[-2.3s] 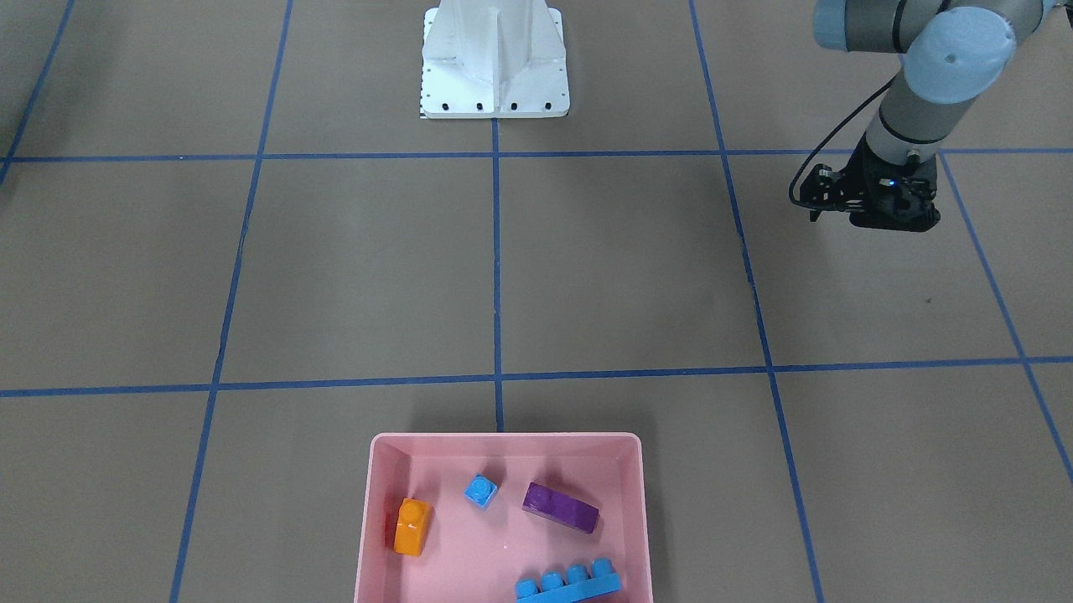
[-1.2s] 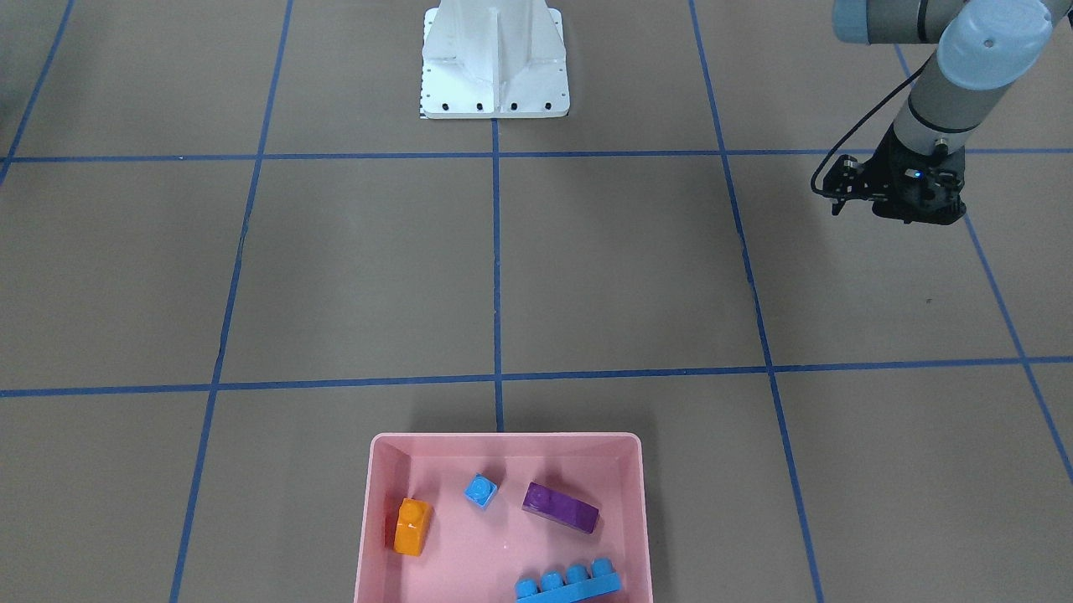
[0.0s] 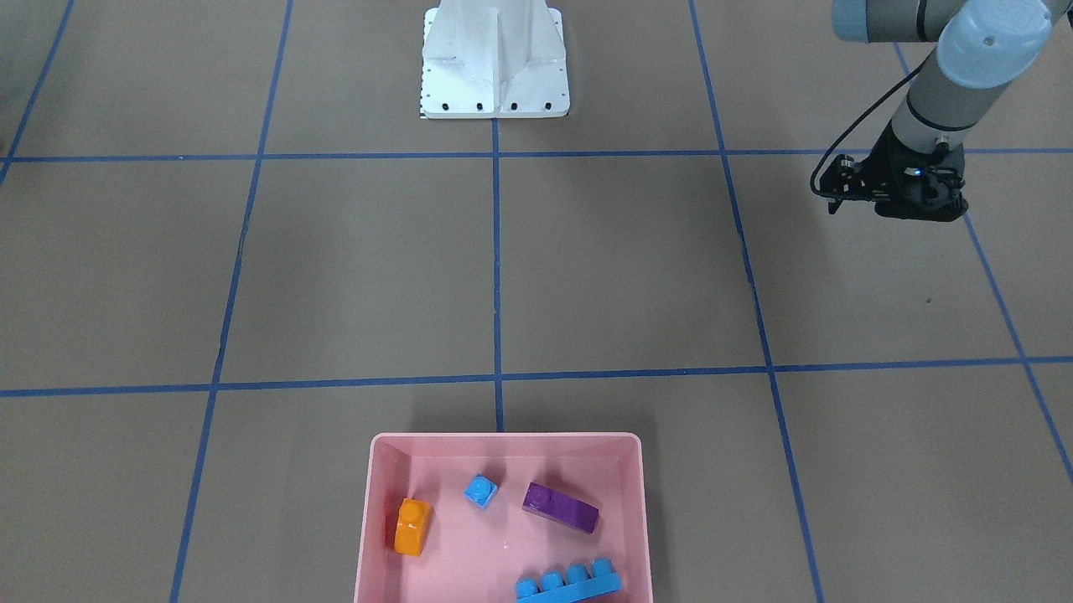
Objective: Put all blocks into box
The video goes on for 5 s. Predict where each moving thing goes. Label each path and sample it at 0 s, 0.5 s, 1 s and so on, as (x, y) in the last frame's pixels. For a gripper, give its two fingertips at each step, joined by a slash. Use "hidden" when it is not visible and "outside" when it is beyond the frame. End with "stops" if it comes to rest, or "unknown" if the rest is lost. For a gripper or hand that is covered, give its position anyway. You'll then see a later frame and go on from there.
green block: hidden hidden hidden (65, 334) (187, 403) (304, 462) (417, 515) (462, 540) (475, 545) (488, 550) (491, 551)
robot's left gripper: (899, 215)/(833, 210) (896, 212)/(831, 207) (930, 209)/(863, 205) (1006, 200)/(937, 190) (1031, 200)/(961, 186) (1042, 202)/(973, 186) (1042, 203)/(974, 188) (1041, 203)/(973, 187) (1040, 203)/(972, 188) (1044, 199)/(976, 185) outside/(1032, 179)
robot's right gripper: outside outside (19, 252)/outside (78, 326)/(49, 331) (204, 384)/(170, 389) (338, 444)/(303, 452) (431, 506)/(400, 518) (477, 532)/(448, 547) (508, 520)/(445, 548) (522, 487)/(442, 515) (442, 406)/(355, 428)

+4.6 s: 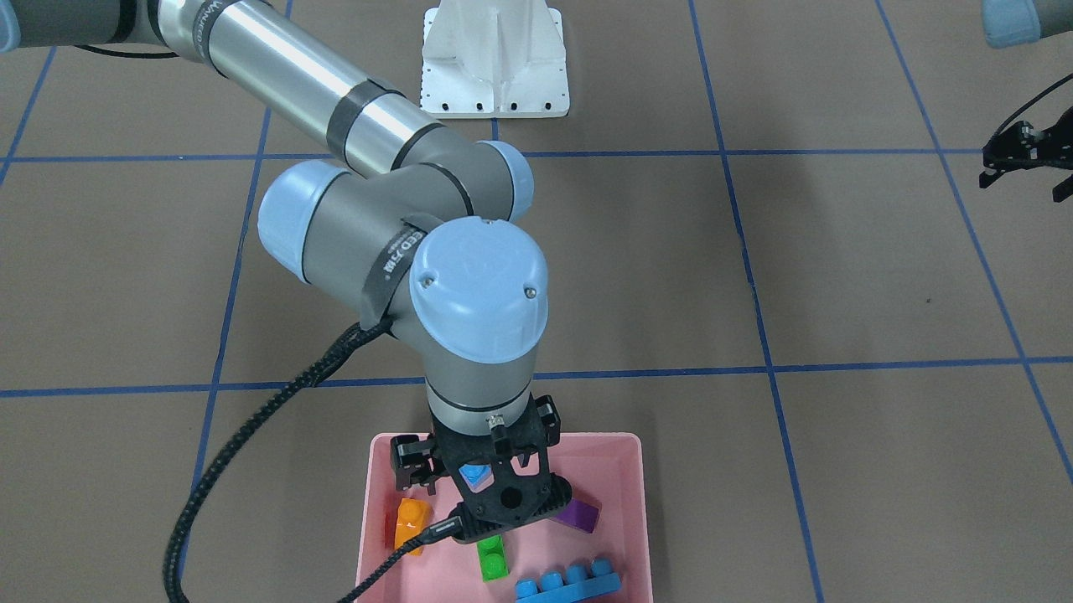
robot's left gripper: (1052, 197)/(984, 183) outside/(1054, 170) outside stops
robot's right gripper: (516, 464)/(434, 490) (400, 389)/(314, 410) (241, 315)/(157, 332) (96, 255)/(7, 270) outside outside outside outside outside outside outside

